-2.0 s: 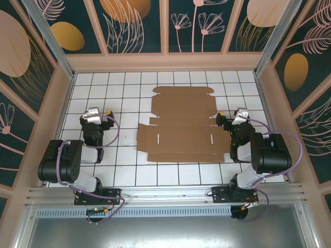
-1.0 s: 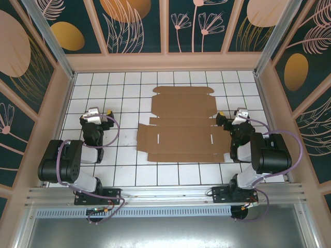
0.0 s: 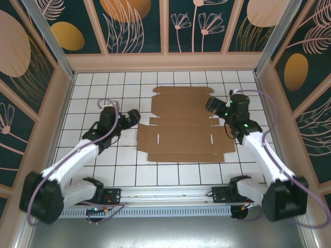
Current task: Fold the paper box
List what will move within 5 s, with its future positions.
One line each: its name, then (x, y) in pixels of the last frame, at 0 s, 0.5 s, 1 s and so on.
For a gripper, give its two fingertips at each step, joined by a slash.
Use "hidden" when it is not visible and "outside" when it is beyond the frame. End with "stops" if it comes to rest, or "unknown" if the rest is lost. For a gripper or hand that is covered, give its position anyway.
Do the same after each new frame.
brown cardboard box: (185, 126) (185, 126) (183, 125) (169, 129) (168, 127) (167, 125) (167, 129) (166, 134) (161, 135) (157, 135) (157, 133)
robot's left gripper: (121, 120)/(136, 113) (155, 132)/(156, 132) (153, 134)/(153, 134) (156, 108)/(156, 107) (152, 121)/(152, 121) (150, 126)/(150, 126) (158, 106)/(158, 106) (167, 111)/(167, 111) (174, 103)/(174, 103) (157, 112)/(157, 112) (150, 134)/(150, 134)
robot's right gripper: (210, 101)/(225, 107) (206, 129)/(206, 129) (204, 139)/(204, 139) (168, 147)/(168, 147) (189, 112)/(190, 113) (196, 124)/(196, 124) (172, 145)/(172, 145) (179, 122)/(179, 122) (170, 144)/(170, 144) (178, 104)/(181, 104) (166, 116)/(166, 116)

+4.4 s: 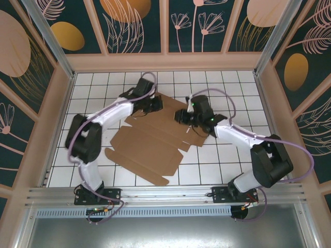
brown cardboard box: (157, 136) (157, 133) (157, 130) (157, 128) (156, 128) (156, 128) (155, 128) (155, 128) (155, 126) (155, 125) (153, 126)
robot's left gripper: (161, 106)/(161, 106) (150, 136)/(150, 136) (148, 128)/(148, 128) (150, 125)/(150, 125) (150, 125)/(150, 125) (149, 124)/(149, 124) (149, 124)/(149, 124) (149, 124)/(149, 124) (150, 124)/(150, 124) (150, 124)/(150, 124) (153, 123)/(153, 123)
robot's right gripper: (175, 116)/(177, 117) (166, 115)/(166, 115) (170, 123)/(175, 123) (184, 104)/(197, 105) (186, 110)/(197, 113) (186, 111)/(191, 112) (185, 112)/(186, 112) (183, 114)/(188, 113) (185, 113)/(187, 113) (184, 107)/(186, 107) (172, 103)/(177, 104)

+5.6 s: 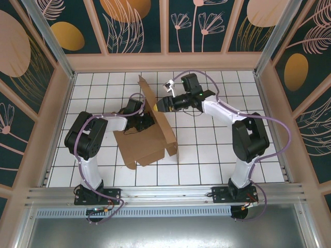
brown cardboard box: (146, 128) (146, 128) (146, 124) (145, 124) (145, 124) (144, 124) (144, 124) (143, 124) (140, 126) (139, 127) (142, 125)
robot's left gripper: (154, 123)/(154, 123) (153, 123)/(153, 123) (150, 124)/(150, 124) (138, 114)/(139, 114) (141, 101)/(145, 96) (149, 96)/(151, 93) (150, 95)/(150, 93) (148, 95)/(148, 95) (133, 96)/(133, 96) (124, 98)/(125, 98) (129, 98)/(129, 98)
robot's right gripper: (154, 109)/(160, 109) (148, 113)/(153, 112) (154, 107)/(160, 104) (152, 108)/(157, 105) (152, 108)/(157, 105) (151, 109)/(156, 106) (152, 109)/(157, 106) (153, 110)/(159, 105) (170, 109)/(179, 107) (171, 107)/(178, 106) (164, 136)/(164, 136)

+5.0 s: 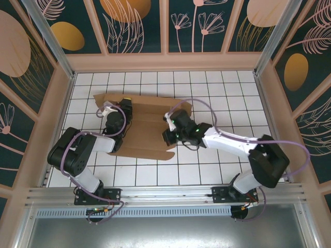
brown cardboard box: (142, 125) (144, 123) (146, 122) stops
robot's left gripper: (129, 98)/(129, 98) (129, 98)/(129, 98) (131, 95)/(131, 95) (133, 95)/(133, 95) (133, 95)/(133, 95) (134, 95)/(134, 95) (134, 95)/(134, 95) (134, 95)/(134, 95) (134, 95)/(134, 95) (134, 93)/(134, 93) (136, 91)/(136, 91)
robot's right gripper: (164, 135)/(164, 135) (166, 147)/(166, 147) (177, 140)/(177, 140) (180, 105)/(187, 106) (175, 88)/(182, 92) (172, 96)/(179, 99) (174, 94)/(182, 98) (169, 100)/(176, 104) (166, 96)/(170, 100) (183, 103)/(188, 105) (178, 115)/(184, 117)

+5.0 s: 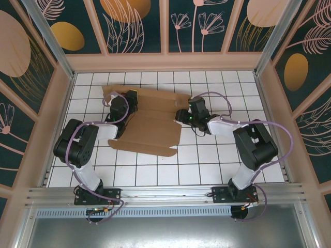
robot's right gripper: (177, 115)/(184, 117) (178, 115)/(186, 118) (172, 111)/(179, 114) (166, 109)/(173, 112) (164, 109)/(170, 111) (167, 112)/(175, 114) (189, 98)/(198, 97) (186, 97)/(195, 90) (186, 95)/(187, 94) (182, 98)/(184, 98) (182, 95)/(186, 99)

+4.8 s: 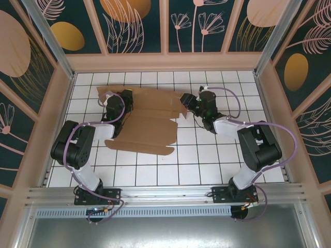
robot's right gripper: (182, 96)/(185, 99) (187, 91)/(192, 95) (197, 102)/(199, 103) (180, 109)/(183, 109) (187, 102)/(193, 101) (176, 85)/(176, 85) (172, 100)/(172, 100) (177, 106)/(179, 107) (175, 101)/(179, 104) (177, 97)/(183, 100) (168, 99)/(174, 103)

